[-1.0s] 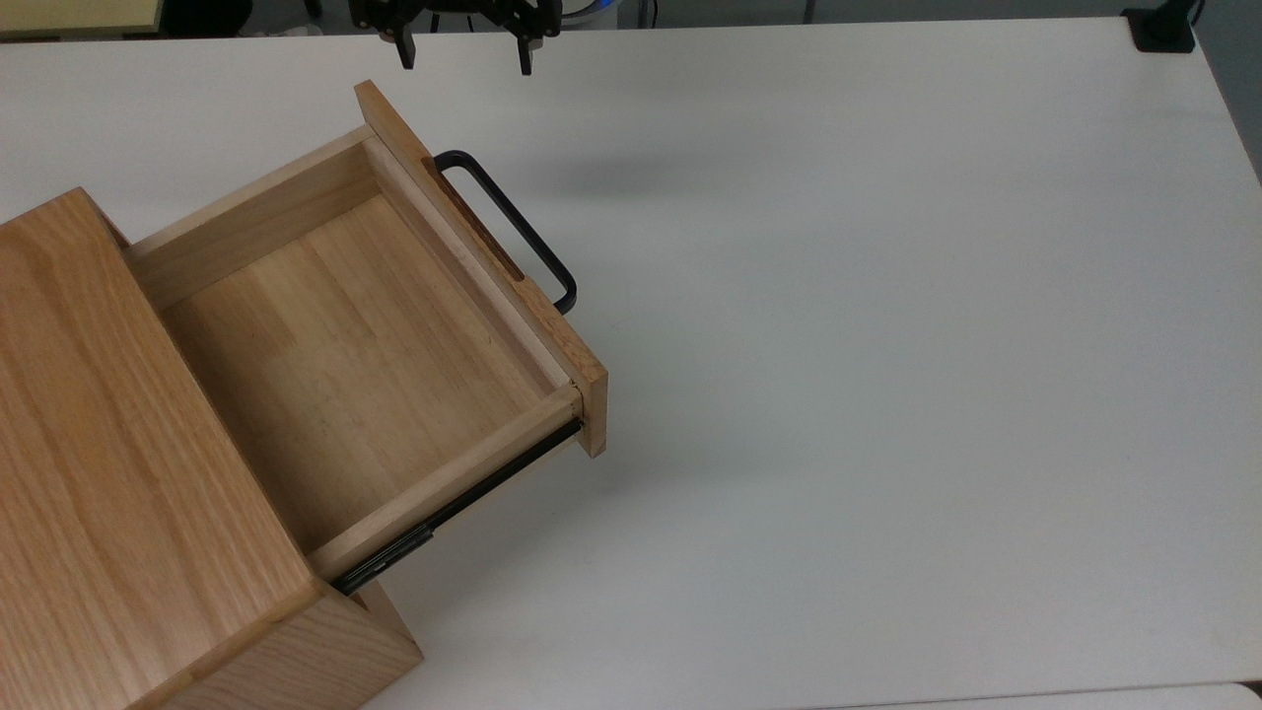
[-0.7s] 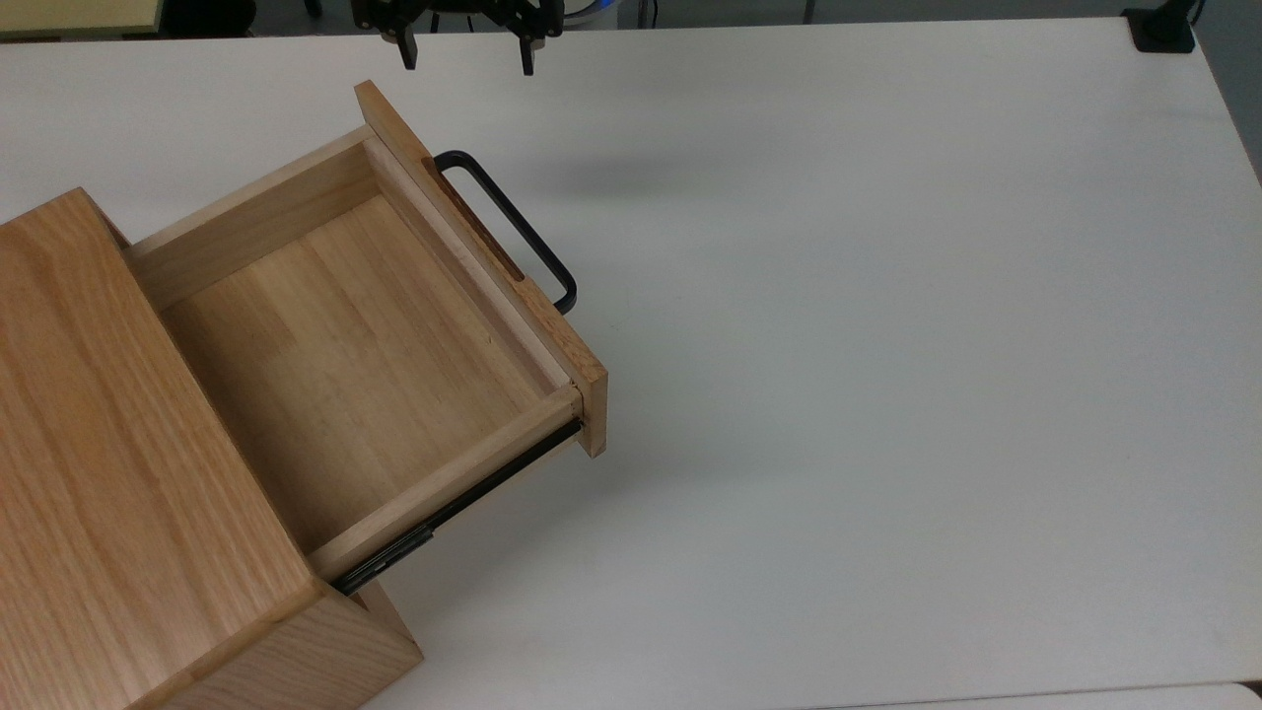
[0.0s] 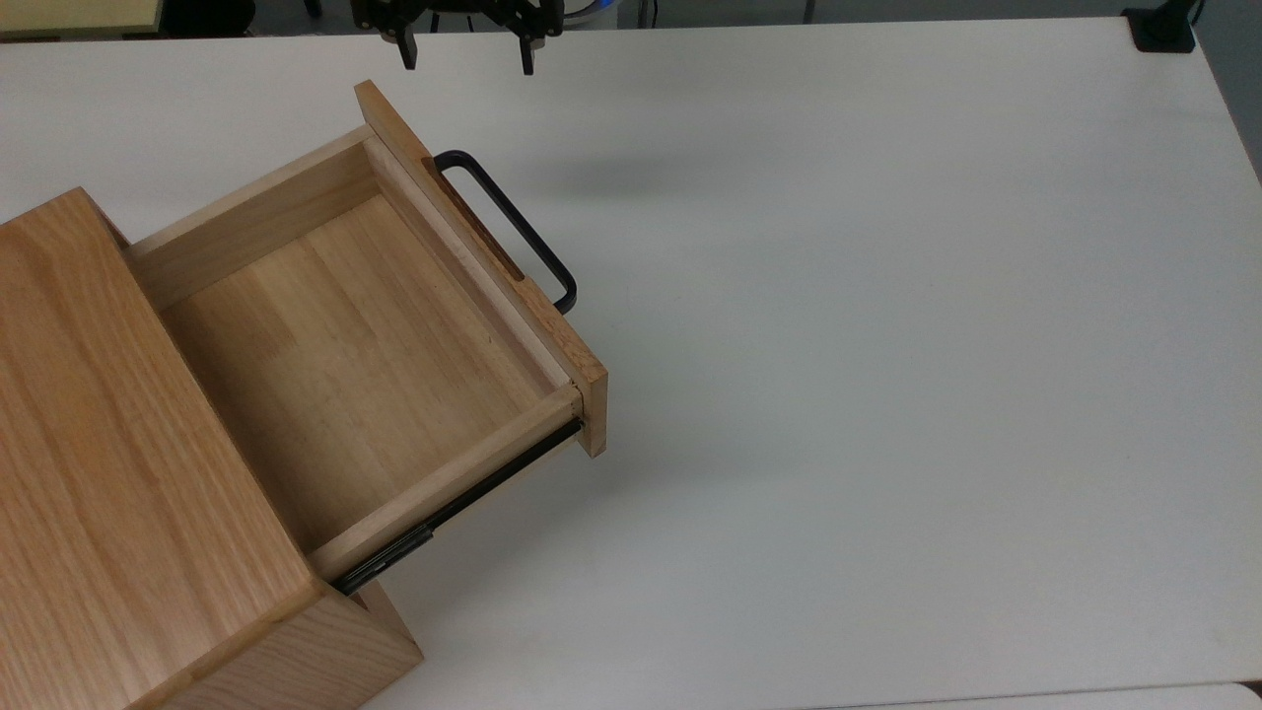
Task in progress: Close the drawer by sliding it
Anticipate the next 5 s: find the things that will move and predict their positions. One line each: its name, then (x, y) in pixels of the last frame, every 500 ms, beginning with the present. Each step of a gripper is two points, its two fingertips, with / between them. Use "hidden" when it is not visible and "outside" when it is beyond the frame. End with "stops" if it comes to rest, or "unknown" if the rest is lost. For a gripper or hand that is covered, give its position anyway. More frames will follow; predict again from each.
wooden drawer with black handle: (363, 345) (363, 345) (363, 345) (363, 345) (363, 345) (363, 345) (363, 345) (362, 346) (344, 357) (208, 439) (103, 502)
gripper: (422, 63)/(528, 68) (421, 63)/(528, 68) (418, 62)/(525, 67) (417, 61)/(524, 67) (409, 62)/(511, 68) (452, 76)/(473, 76) (517, 100)/(517, 100) (605, 241)/(605, 242) (550, 278)/(551, 279) (390, 327)/(390, 328) (270, 363)/(270, 364)

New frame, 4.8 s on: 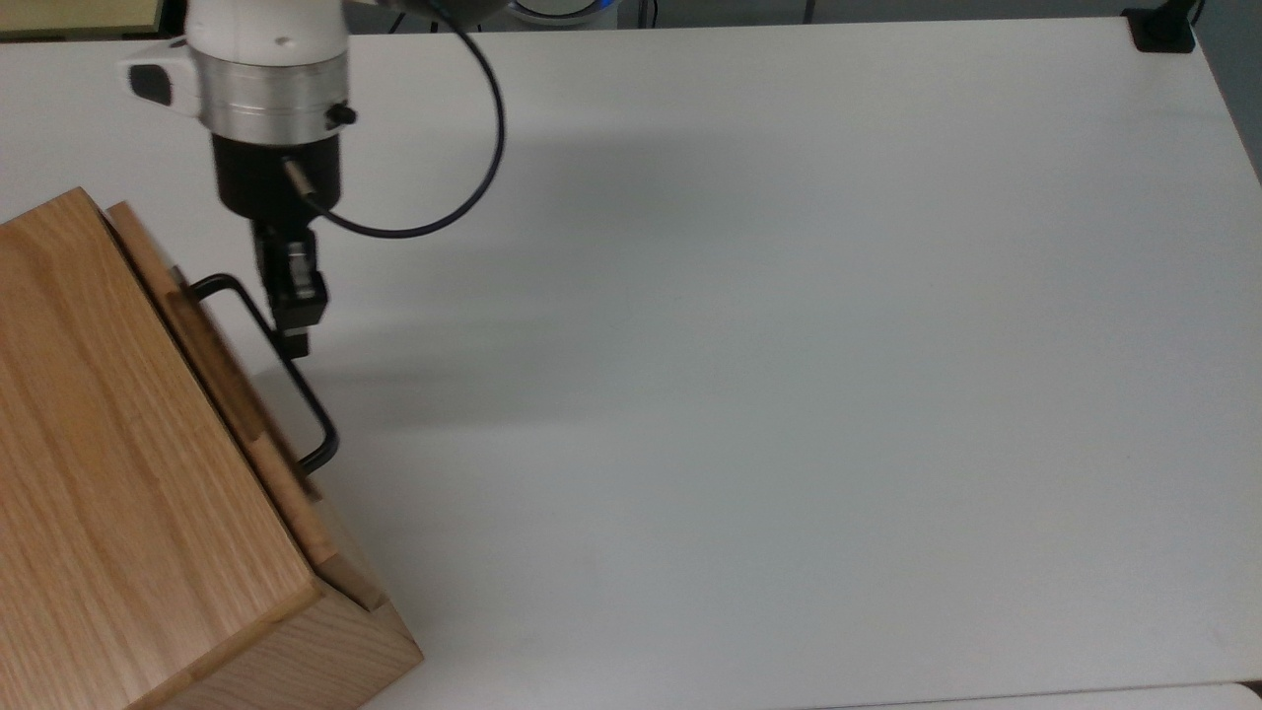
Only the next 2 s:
wooden drawer with black handle: (114, 495) (89, 511) stops
gripper: (293, 353)/(293, 353) (265, 369)/(265, 370) (349, 365)/(350, 366) (544, 230)/(544, 230) (503, 82)/(514, 81)

